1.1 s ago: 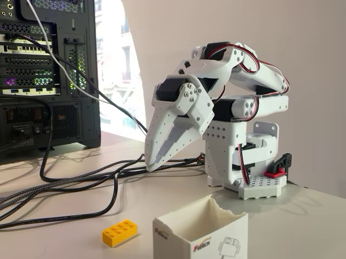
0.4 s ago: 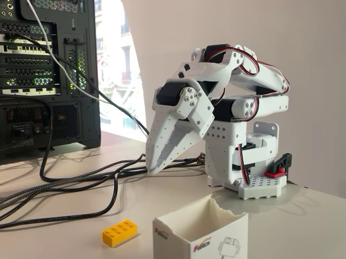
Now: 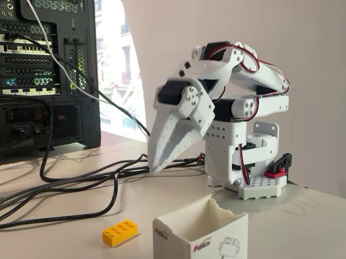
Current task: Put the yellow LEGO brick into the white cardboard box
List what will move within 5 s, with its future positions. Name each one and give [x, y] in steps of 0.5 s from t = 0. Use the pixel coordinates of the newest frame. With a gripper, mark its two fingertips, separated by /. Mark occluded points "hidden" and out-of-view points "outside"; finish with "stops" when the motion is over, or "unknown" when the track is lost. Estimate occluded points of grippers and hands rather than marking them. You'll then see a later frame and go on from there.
yellow LEGO brick: [119, 233] [119, 233] [119, 233] [119, 233] [119, 233] [119, 233] [121, 233] [129, 232] [135, 229] [138, 228] [138, 228]
gripper: [151, 167]/[151, 167] [147, 153]/[147, 153] [141, 169]/[141, 169] [124, 204]/[124, 204] [126, 223]/[119, 220] [130, 219]/[80, 199] [144, 245]/[95, 225] [141, 249]/[117, 239] [140, 246]/[125, 241] [157, 231]/[104, 222] [166, 227]/[113, 224]

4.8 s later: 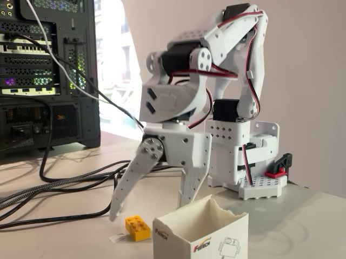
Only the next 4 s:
yellow LEGO brick: [138, 228] [138, 228] [132, 214] [127, 201] [152, 211] [197, 235] hidden hidden hidden
gripper: [171, 230]/[114, 226] [156, 225]/[110, 224] [138, 236]/[110, 237] [132, 226]/[118, 226] [169, 189]/[153, 186] [218, 197]/[199, 194] [198, 190]/[197, 190] [148, 195]/[148, 195] [158, 195]/[158, 195]

